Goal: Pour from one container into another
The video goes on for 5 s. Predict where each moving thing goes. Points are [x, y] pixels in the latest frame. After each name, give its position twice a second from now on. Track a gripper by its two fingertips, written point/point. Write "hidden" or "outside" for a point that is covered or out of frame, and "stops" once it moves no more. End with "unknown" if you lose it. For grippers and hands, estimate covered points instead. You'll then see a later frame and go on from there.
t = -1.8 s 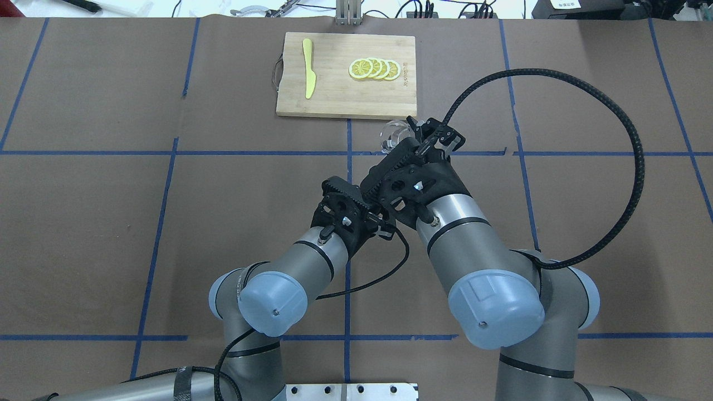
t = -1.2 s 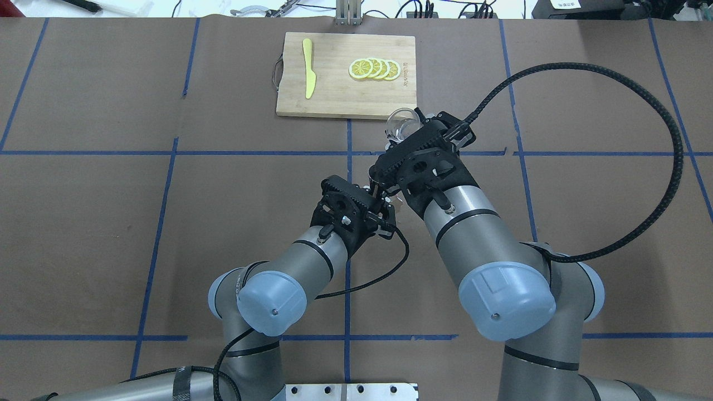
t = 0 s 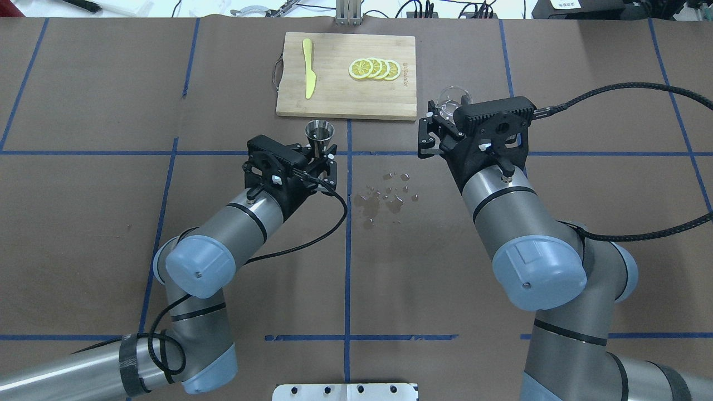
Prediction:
steel jigger: [320, 145] [268, 120] [210, 122] [141, 130] [95, 140] [88, 154] [99, 172] [111, 191] [118, 200] [121, 202] [124, 203]
small clear glass cup: [452, 106] [473, 120] [524, 138] [547, 149] [562, 160] [569, 178] [575, 185] [580, 192] [583, 195] stops
robot's left gripper: [327, 142]/[336, 147] [278, 115]/[288, 118] [222, 117]/[231, 118] [152, 123]/[162, 123] [104, 129]/[114, 128] [99, 142]/[109, 140] [113, 167]/[122, 166] [123, 183]/[132, 182] [126, 188]/[135, 187] [128, 189]/[138, 188] [131, 192]/[140, 191]
robot's right gripper: [432, 103]/[460, 99] [449, 118]/[476, 117] [503, 134]/[529, 134] [527, 142]/[553, 143] [537, 153]/[563, 155] [544, 168]/[569, 171] [555, 177]/[579, 180] [558, 181]/[581, 184] stops

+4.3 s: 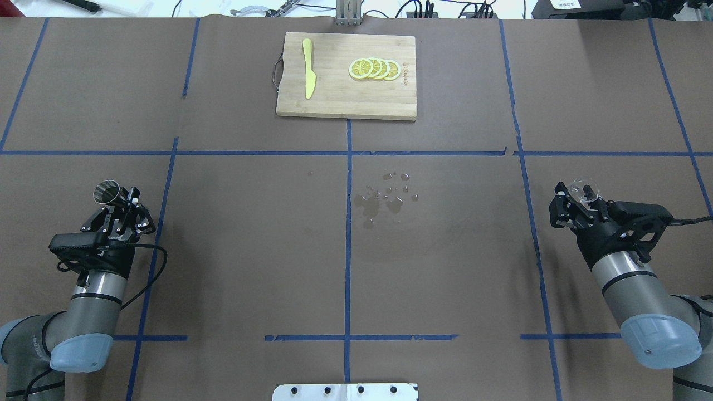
small clear glass cup: [583, 195] [583, 197] [583, 198] [583, 199] [583, 200] [583, 201] [583, 202] [582, 204] [581, 212] [581, 220] [575, 228]
robot's left gripper: [128, 189]/[137, 188] [129, 190]/[138, 190] [132, 192]/[141, 192] [131, 194]/[145, 193] [128, 195]/[150, 194] [124, 203]/[165, 201] [119, 208]/[159, 207] [106, 219]/[147, 220] [103, 236]/[144, 238] [94, 247]/[134, 251] [92, 252]/[133, 257]
robot's right gripper: [559, 183]/[582, 186] [558, 186]/[581, 188] [559, 187]/[582, 189] [559, 188]/[583, 190] [559, 189]/[582, 191] [558, 190]/[581, 192] [559, 191]/[582, 192] [560, 190]/[583, 192] [562, 194]/[584, 195] [561, 207]/[583, 208] [555, 217]/[576, 217]

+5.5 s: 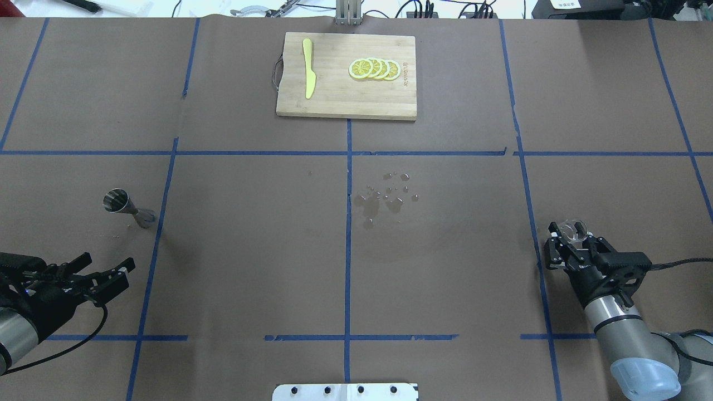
robot's left gripper: [93, 256]/[134, 261] [93, 256]/[133, 261] [93, 256]/[133, 261] [93, 256]/[133, 261] [94, 256]/[134, 261] [94, 256]/[134, 261] [95, 256]/[134, 261] [96, 257]/[136, 262] [96, 257]/[136, 262] [101, 262]/[140, 268] [101, 271]/[142, 279]
robot's right gripper: [552, 222]/[573, 222] [547, 226]/[578, 225] [542, 228]/[582, 227] [540, 228]/[581, 226] [544, 231]/[585, 228] [547, 234]/[588, 231] [558, 236]/[600, 232] [560, 255]/[601, 251] [559, 279]/[601, 274] [560, 299]/[609, 294] [574, 281]/[626, 279]

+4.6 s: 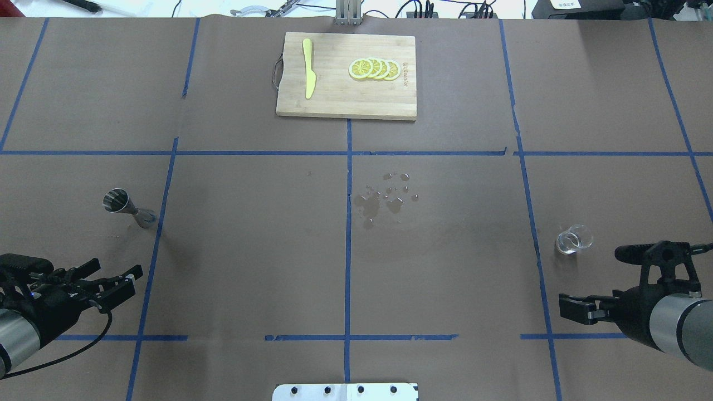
robot's left gripper: [102, 262]/[141, 268] [101, 273]/[142, 282] [87, 291]/[133, 303] [65, 267]/[112, 285] [1, 190]/[46, 217] outside outside outside outside outside outside
robot's right gripper: [562, 298]/[611, 294] [576, 278]/[628, 276] [594, 267]/[648, 261] [615, 224]/[671, 210] [650, 180]/[706, 163] [702, 152]/outside outside outside outside outside outside

